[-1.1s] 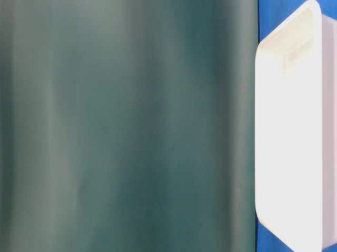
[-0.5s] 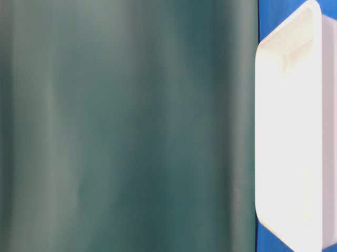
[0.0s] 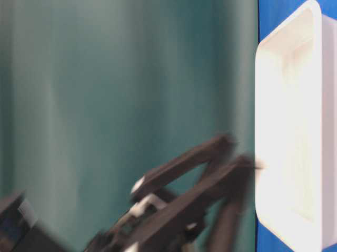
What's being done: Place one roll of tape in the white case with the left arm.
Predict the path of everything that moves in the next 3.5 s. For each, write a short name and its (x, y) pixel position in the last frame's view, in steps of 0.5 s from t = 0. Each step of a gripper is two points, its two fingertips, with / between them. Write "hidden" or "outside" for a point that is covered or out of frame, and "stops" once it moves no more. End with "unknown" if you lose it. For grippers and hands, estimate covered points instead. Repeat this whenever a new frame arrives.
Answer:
red tape roll: hidden hidden hidden (334, 125) (273, 124) (283, 134) (298, 136) (298, 136)
black robot gripper: (232, 139)/(254, 163) outside outside outside (292, 123)/(297, 124) (296, 129)/(300, 131) (267, 134)/(271, 136) (196, 137)/(201, 140)

